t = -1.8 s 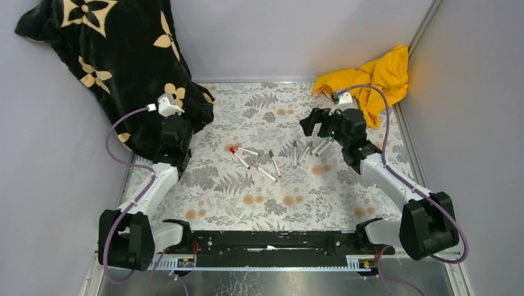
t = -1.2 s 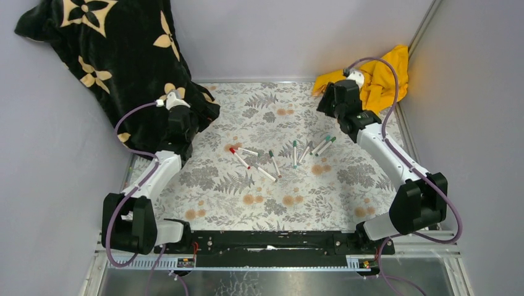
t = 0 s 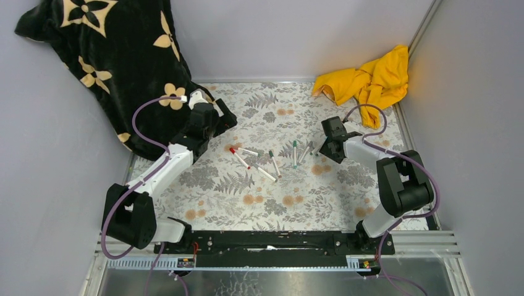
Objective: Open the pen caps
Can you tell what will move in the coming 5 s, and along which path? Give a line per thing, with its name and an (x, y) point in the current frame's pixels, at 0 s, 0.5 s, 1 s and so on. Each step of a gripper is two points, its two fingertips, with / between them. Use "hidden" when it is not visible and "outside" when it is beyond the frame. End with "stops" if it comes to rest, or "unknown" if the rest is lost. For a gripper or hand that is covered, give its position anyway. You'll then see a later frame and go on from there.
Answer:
white pen with green tip: (326, 146) (326, 146) (326, 146) (325, 147) (311, 145) (288, 143) (275, 145) (271, 145) stops
green pen cap: hidden hidden hidden hidden hidden (286, 132) (271, 134) (268, 134) hidden hidden hidden
robot's left gripper: (216, 127)/(235, 117) (216, 126)/(234, 116) (216, 126)/(234, 116) (216, 126)/(234, 116) (224, 124)/(242, 114) (253, 135)/(267, 125) (265, 139)/(277, 129) (268, 137)/(277, 129) (271, 137)/(274, 133) (271, 134)/(275, 130) (272, 132)/(273, 132)
robot's right gripper: (326, 153)/(334, 158) (323, 148)/(332, 153) (321, 146)/(329, 150) (325, 149)/(325, 150) (320, 152)/(320, 152) (291, 148)/(291, 148) (276, 149)/(276, 149) (272, 148)/(272, 148) stops

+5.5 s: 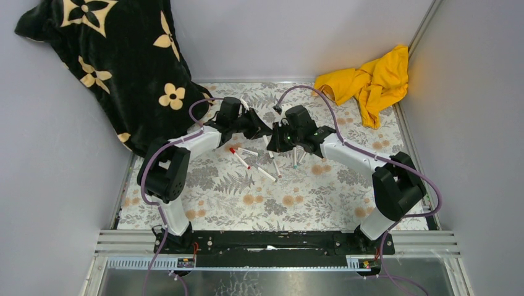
white pen with green tip: (267, 145) (266, 145) (267, 145) (266, 146) (266, 143) (278, 140) (293, 136) (317, 126) (315, 115) (313, 118) (299, 124)
robot's left gripper: (272, 132)/(273, 132) (270, 132)/(271, 131) (272, 133)/(273, 132) (271, 133)/(272, 133) (268, 128)/(269, 127) (241, 105)/(242, 104) (238, 115)/(239, 114) (231, 125)/(237, 120) stops
robot's right gripper: (269, 148)/(269, 148) (266, 147)/(268, 147) (264, 146)/(267, 146) (264, 144)/(264, 144) (264, 141)/(264, 141) (278, 161)/(278, 161) (287, 139)/(287, 139) (317, 128)/(317, 128) (314, 118)/(314, 118) (315, 122)/(315, 122) (299, 126)/(299, 126)

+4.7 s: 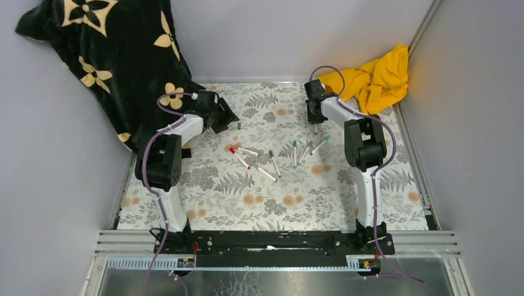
white pen with green tip: (314, 122) (288, 125) (283, 123) (282, 130) stops
white pen with teal tip: (320, 145) (320, 145) (320, 145) (320, 145) (320, 145) (320, 145) (320, 145) (320, 145) (319, 146) (317, 149) (288, 137)
teal pen cap: (327, 138) (327, 138) hidden hidden hidden hidden hidden hidden hidden hidden (285, 127)
robot's left gripper: (227, 127)/(237, 119) (228, 127)/(238, 119) (227, 128)/(237, 119) (227, 128)/(237, 119) (227, 126)/(238, 116) (237, 124)/(249, 116) (240, 124)/(253, 116) (240, 124)/(253, 116) (240, 123)/(253, 116) (243, 122)/(256, 115) (253, 126)/(265, 117)
robot's right gripper: (315, 123)/(315, 123) (287, 125)/(287, 125) (279, 123)/(280, 122) (278, 128)/(282, 126) (281, 121)/(286, 120) (307, 141)/(313, 141) (315, 146)/(321, 147) (317, 146)/(322, 148) (317, 147)/(317, 147) (320, 152)/(320, 152) (286, 140)/(286, 140)

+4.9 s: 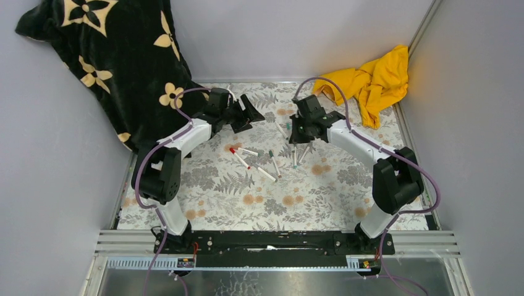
white pen with teal tip: (292, 137) (265, 137) stops
teal pen cap: (288, 127) (262, 126) (260, 125) (261, 125) hidden hidden hidden hidden hidden hidden hidden
robot's left gripper: (252, 126)/(264, 118) (257, 128)/(268, 119) (263, 123)/(266, 120) (263, 123)/(266, 121) (265, 125)/(266, 124) stops
robot's right gripper: (292, 142)/(292, 142) (269, 141)/(269, 141) (266, 140)/(266, 140) (266, 139)/(266, 139) (265, 137)/(265, 137) (265, 137)/(265, 137) (266, 139)/(266, 139) (266, 139)/(266, 139) (264, 138)/(266, 138) (262, 137)/(265, 136) (263, 135)/(263, 135)

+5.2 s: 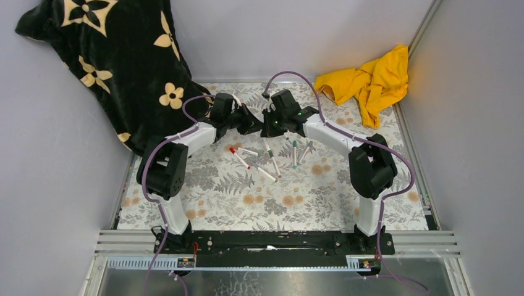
white pen with teal tip: (264, 139) (263, 137) (263, 133) (263, 134) (265, 135) (267, 140) (275, 160) (290, 140) (300, 130) (307, 123) (309, 126)
robot's left gripper: (265, 127)/(265, 126) (259, 123)/(260, 123) (260, 120)/(260, 120) (259, 120)/(259, 120) (258, 123)/(258, 123) (257, 124)/(257, 124) (233, 99)/(233, 99) (222, 111)/(223, 110) (217, 123)/(225, 117) (217, 128)/(226, 121) (216, 128)/(225, 121)
robot's right gripper: (263, 135)/(263, 135) (262, 133)/(262, 133) (262, 130)/(262, 130) (261, 130)/(261, 130) (261, 132)/(261, 132) (261, 134)/(261, 134) (270, 168)/(270, 168) (285, 140)/(285, 140) (298, 127)/(298, 127) (308, 122)/(308, 122) (309, 121)/(314, 121)

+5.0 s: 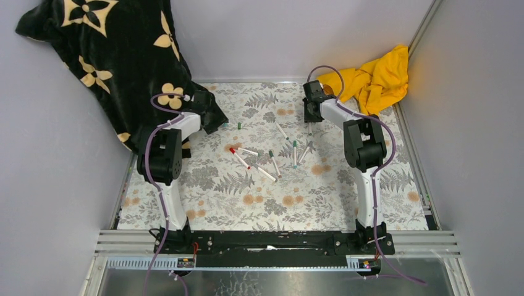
white pen with grey cap: (305, 153) (305, 153) (305, 153) (305, 155) (305, 157) (305, 158) (288, 149) (274, 142) stops
robot's left gripper: (216, 128)/(225, 121) (214, 123)/(224, 115) (221, 125)/(232, 117) (222, 125)/(233, 117) (223, 125)/(234, 117) (229, 125)/(240, 116) (255, 129)/(266, 121) (265, 134)/(275, 126) (268, 132)/(276, 127) (272, 130)/(272, 130) (272, 130)/(272, 130)
robot's right gripper: (309, 121)/(314, 121) (311, 113)/(317, 112) (304, 143)/(310, 143) (303, 151)/(309, 152) (304, 155)/(305, 156) (306, 159)/(306, 159) (288, 149)/(288, 149) (274, 146)/(274, 146) (271, 144)/(271, 144) stops

